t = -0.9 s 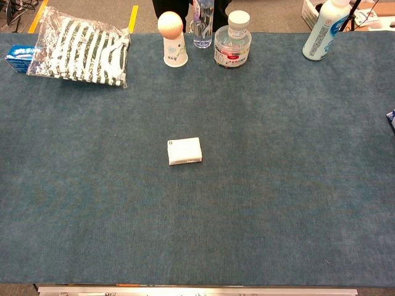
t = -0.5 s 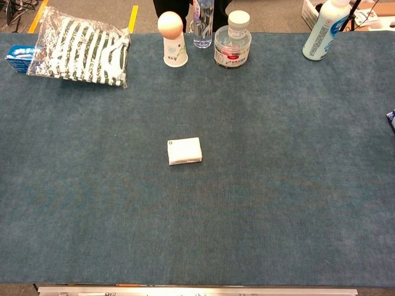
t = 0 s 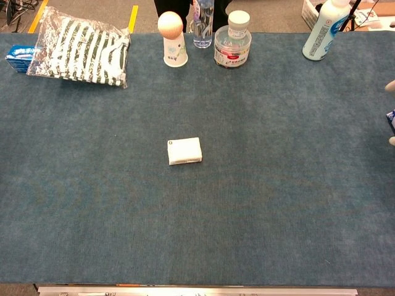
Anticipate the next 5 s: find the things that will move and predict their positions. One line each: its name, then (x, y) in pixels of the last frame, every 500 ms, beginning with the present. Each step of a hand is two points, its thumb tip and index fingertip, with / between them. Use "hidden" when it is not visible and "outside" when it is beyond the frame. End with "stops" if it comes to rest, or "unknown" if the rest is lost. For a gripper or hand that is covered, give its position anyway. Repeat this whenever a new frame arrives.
white robot hand: (390, 141)/(386, 89) (319, 153)/(296, 110) (264, 132)/(239, 125) (240, 136)/(222, 134) (221, 144)/(205, 145) (212, 150)/(197, 153) (209, 147)/(194, 150) (212, 151)/(199, 155) (212, 136)/(193, 138) (300, 131)/(282, 106) outside

